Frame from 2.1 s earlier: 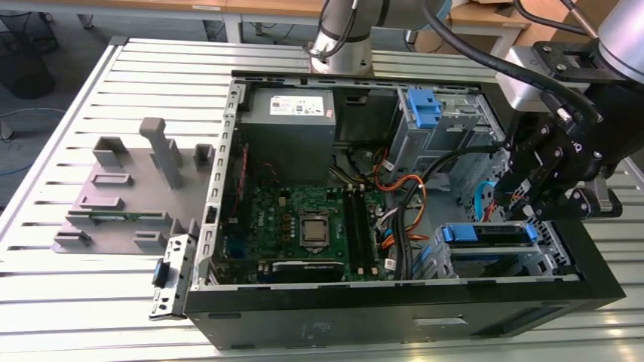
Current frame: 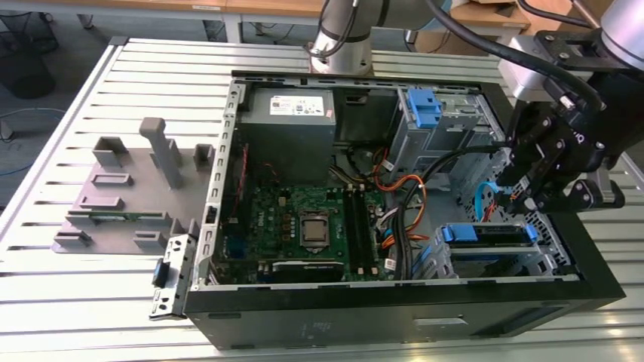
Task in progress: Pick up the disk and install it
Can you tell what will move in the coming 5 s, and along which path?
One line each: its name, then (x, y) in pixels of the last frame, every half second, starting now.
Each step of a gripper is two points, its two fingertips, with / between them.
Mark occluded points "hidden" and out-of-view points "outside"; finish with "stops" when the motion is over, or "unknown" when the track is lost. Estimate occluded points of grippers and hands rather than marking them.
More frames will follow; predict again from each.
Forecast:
gripper: (507, 184)/(518, 209) (507, 183)/(518, 209) (506, 186)/(516, 211) (505, 188)/(515, 213) (503, 191)/(514, 216) (503, 193)/(514, 218) (503, 194)/(513, 219) (503, 195)/(513, 220) (503, 195)/(513, 220) (505, 200)/(511, 215) (507, 205)/(508, 210)

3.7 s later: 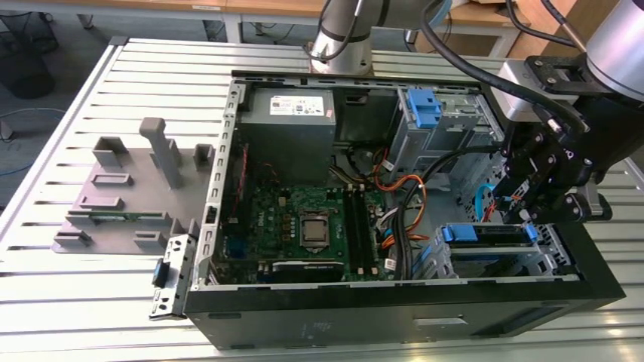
gripper: (503, 195)/(513, 220) (503, 195)/(513, 219) (506, 202)/(510, 212) (507, 205)/(508, 210) (505, 206)/(507, 211) (505, 208)/(507, 213) (503, 211)/(505, 216) (501, 213)/(502, 218) stops

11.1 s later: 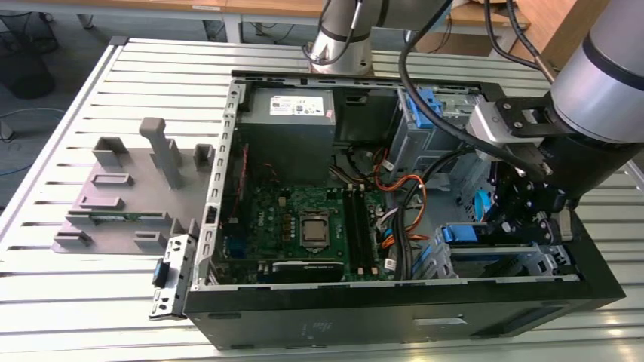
multicoloured SATA power cable: (487, 216) (488, 215) (489, 214) (489, 212) (490, 211) (490, 211) (492, 208) (495, 206) stops
gripper: (495, 221)/(499, 231) (498, 217)/(502, 228) (503, 211)/(508, 222) (504, 211)/(509, 221) (497, 211)/(502, 221) (496, 211)/(501, 221) (503, 211)/(507, 221) (507, 211)/(511, 221) (509, 209)/(513, 219) stops

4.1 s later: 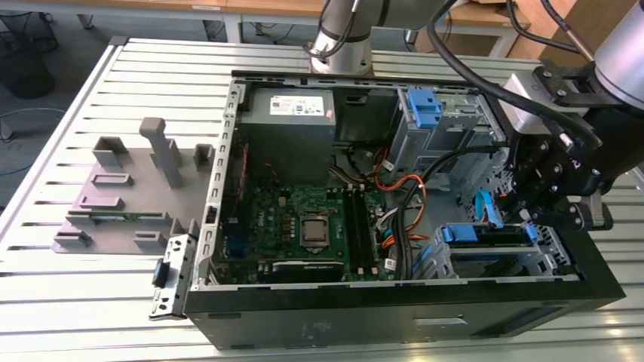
gripper: (509, 209)/(513, 219) (510, 207)/(515, 218) (512, 205)/(517, 216) (512, 205)/(517, 215) (513, 204)/(518, 214) (514, 203)/(519, 214) (516, 203)/(520, 214) (519, 203)/(524, 214) stops

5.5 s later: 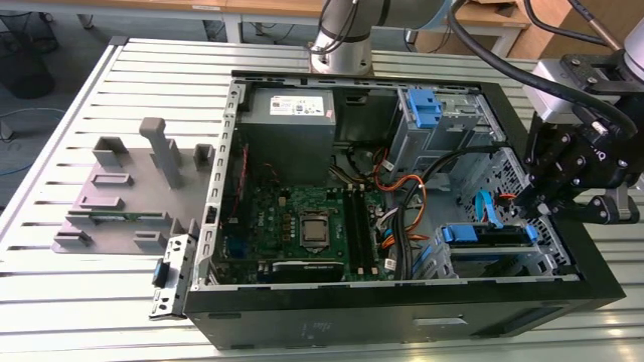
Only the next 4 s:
gripper: (525, 204)/(530, 214) (529, 203)/(535, 214) (532, 203)/(537, 213) (531, 199)/(536, 210) (530, 197)/(536, 207) (533, 197)/(539, 207) stops

